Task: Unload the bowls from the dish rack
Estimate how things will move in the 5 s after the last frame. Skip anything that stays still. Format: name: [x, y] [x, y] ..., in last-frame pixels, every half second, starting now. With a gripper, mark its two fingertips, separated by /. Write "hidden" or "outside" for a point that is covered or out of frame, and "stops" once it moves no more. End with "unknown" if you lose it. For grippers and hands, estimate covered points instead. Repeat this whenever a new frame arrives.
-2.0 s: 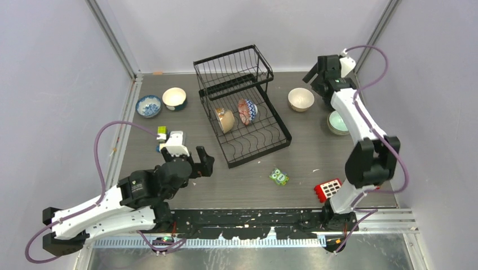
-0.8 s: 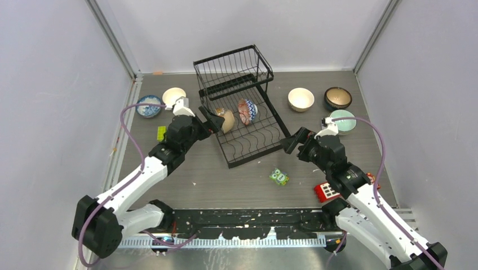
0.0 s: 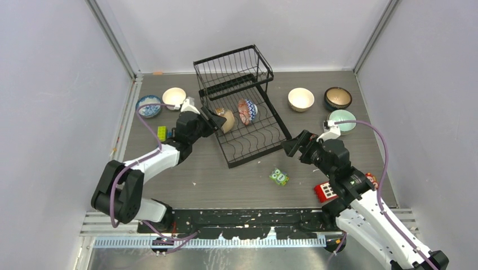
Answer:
robot's left gripper: [216, 124]/[224, 119] [217, 123]/[224, 118] [219, 121]/[226, 116] [221, 121]/[228, 116] [223, 118]/[228, 114] [224, 119]/[228, 115] [226, 118]/[229, 116] [227, 116]/[229, 115] stops

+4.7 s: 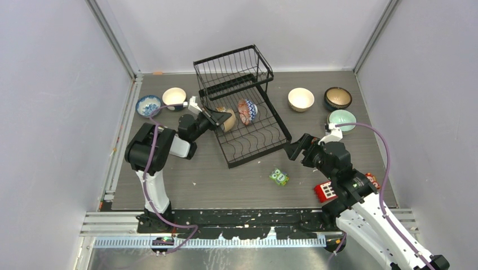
beige ceramic bowl: [226, 119] [228, 119] [231, 116] [230, 118] [231, 126] [218, 140] [219, 155] [227, 167] [228, 176] [231, 183] [232, 185]
robot's left gripper: [229, 114]/[230, 113] [230, 114]/[231, 113] [235, 112]/[236, 112] [234, 111]/[235, 111] [235, 125]/[236, 125] [223, 153]/[225, 154] [223, 171]/[224, 173] [227, 184]/[227, 187] [227, 192]/[226, 194] stops
robot's right gripper: [285, 147]/[303, 151] [286, 147]/[303, 152] [286, 147]/[304, 152] [287, 147]/[304, 151] [283, 135]/[300, 140] [282, 135]/[300, 136] [270, 144]/[290, 140] [258, 150]/[278, 145] [249, 163]/[267, 152] [239, 168]/[253, 155] [237, 170]/[248, 159]

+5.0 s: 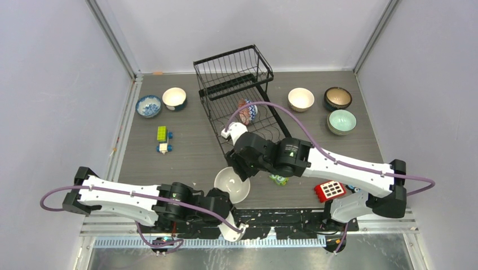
beige ceramic bowl: [232, 185] [232, 186] [231, 186] [231, 186] [234, 181] [241, 174] [258, 159] [261, 159] [261, 157] stops
robot's left gripper: [228, 195]/[227, 197] [228, 196]/[227, 198] [228, 196]/[226, 198] [228, 196]/[227, 198] [233, 184]/[225, 203] [229, 174]/[229, 200] [224, 162]/[239, 187] [216, 148]/[241, 151] [225, 155]/[249, 152] [231, 158]/[253, 154] [239, 158]/[250, 155]
robot's right gripper: [236, 170]/[247, 160] [235, 172]/[243, 165] [237, 175]/[243, 169] [239, 174]/[241, 171] [240, 174]/[242, 171] [247, 168]/[249, 166] [272, 152]/[274, 151] stops

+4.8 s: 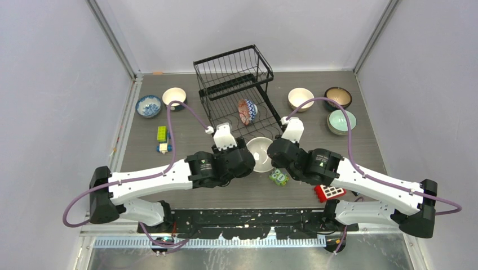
beige ceramic bowl: [261, 154] [259, 155] [257, 156] [255, 162] [250, 164] stops
robot's left gripper: [236, 159]/[250, 155] [244, 157]/[250, 156] [245, 158]/[247, 157] [241, 163]/[243, 162] [235, 166]/[237, 166] stops
robot's right gripper: [273, 152]/[276, 152] [272, 152]/[275, 152] [270, 153]/[273, 153] [260, 147]/[278, 143] [257, 162]/[269, 156] [255, 160]/[262, 157] [258, 160]/[264, 157] [259, 161]/[264, 159] stops

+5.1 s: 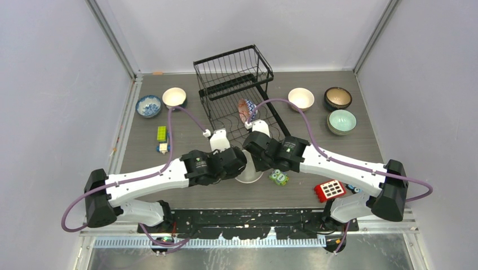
beige ceramic bowl: [248, 166] [248, 166] [247, 167] [247, 167] [250, 163] [261, 145] [279, 128] [298, 118] [310, 111] [315, 107] [314, 101]
robot's left gripper: [234, 168]/[236, 168] [233, 169]/[235, 168] [233, 169]/[237, 168] [224, 166]/[247, 161] [208, 155]/[233, 152] [196, 151]/[221, 149] [191, 154]/[216, 155] [185, 160]/[209, 160] [185, 164]/[209, 164] [189, 167]/[212, 167] [193, 169]/[216, 168]
robot's right gripper: [257, 163]/[262, 161] [257, 163]/[260, 162] [257, 163]/[260, 162] [258, 164]/[261, 163] [262, 159]/[265, 158] [275, 142]/[279, 142] [293, 129]/[296, 129] [311, 126]/[314, 127] [320, 118]/[322, 120] [327, 115]/[330, 117] [323, 116]/[325, 118]

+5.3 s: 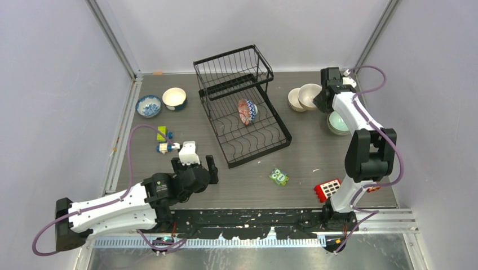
beige ceramic bowl: [311, 96] [306, 90] [303, 91] [301, 93] stops
robot's right gripper: [319, 106]/[321, 108] [314, 100]/[316, 102] [312, 98]/[314, 100] [310, 101]/[312, 102] [307, 103]/[310, 105] [306, 100]/[311, 105] [306, 98]/[313, 104] [309, 98]/[317, 103] [300, 93]/[307, 98] [292, 81]/[292, 81] [288, 81]/[288, 82]

